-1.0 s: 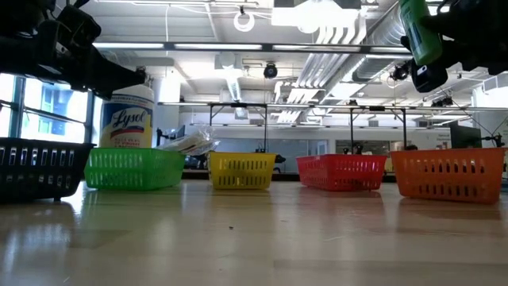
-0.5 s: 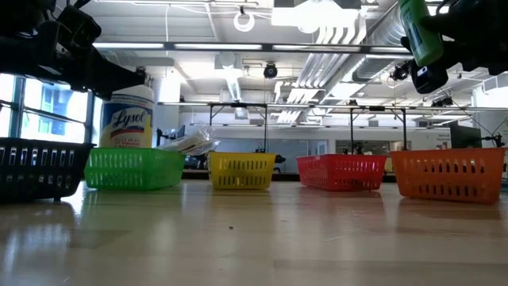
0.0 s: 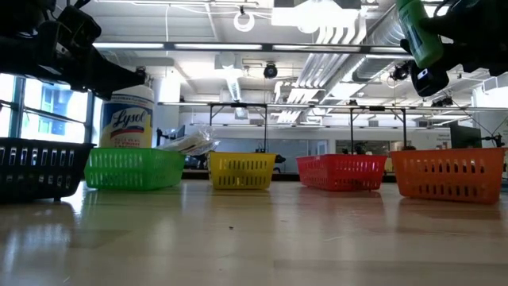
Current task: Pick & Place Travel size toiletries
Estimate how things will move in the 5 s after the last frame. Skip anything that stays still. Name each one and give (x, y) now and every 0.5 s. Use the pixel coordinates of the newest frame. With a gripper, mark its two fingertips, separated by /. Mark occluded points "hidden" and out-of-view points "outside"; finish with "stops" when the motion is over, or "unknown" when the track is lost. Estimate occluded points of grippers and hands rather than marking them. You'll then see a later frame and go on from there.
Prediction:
small green bottle: (418, 31) (414, 33) (381, 17) (331, 61) (282, 105) (242, 140) (240, 143) (239, 148) (239, 150) (244, 151) (245, 152)
robot's left gripper: (144, 79)/(144, 79) (144, 79)/(144, 79) (144, 78)/(144, 78) (144, 77)/(144, 77) (144, 77)/(144, 77) (144, 78)/(144, 78) (144, 78)/(144, 78) (144, 78)/(144, 78) (143, 80)/(143, 80) (143, 84)/(143, 84) (141, 90)/(141, 90)
robot's right gripper: (419, 27)/(403, 43) (414, 28)/(400, 44) (379, 12)/(370, 29) (308, 48)/(310, 62) (245, 106)/(253, 115) (236, 139)/(247, 145) (236, 139)/(247, 146) (232, 141)/(248, 150) (227, 108)/(241, 121) outside outside

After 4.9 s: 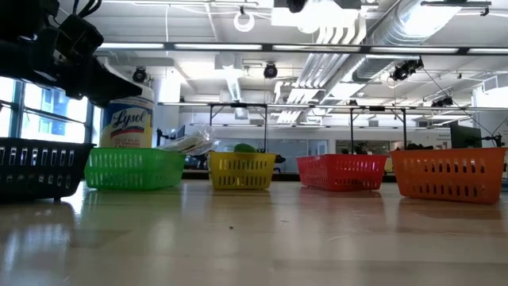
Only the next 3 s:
robot's left gripper: (141, 90)/(141, 90) (145, 78)/(145, 78) (139, 88)/(139, 88) (134, 74)/(134, 74) (119, 84)/(119, 84) (118, 84)/(118, 84) (116, 88)/(116, 88)
robot's right gripper: outside (295, 14)/(295, 14) (329, 38)/(329, 39) (376, 33)/(376, 33) (390, 53)/(390, 53) (392, 72)/(392, 72) (395, 71)/(395, 71)

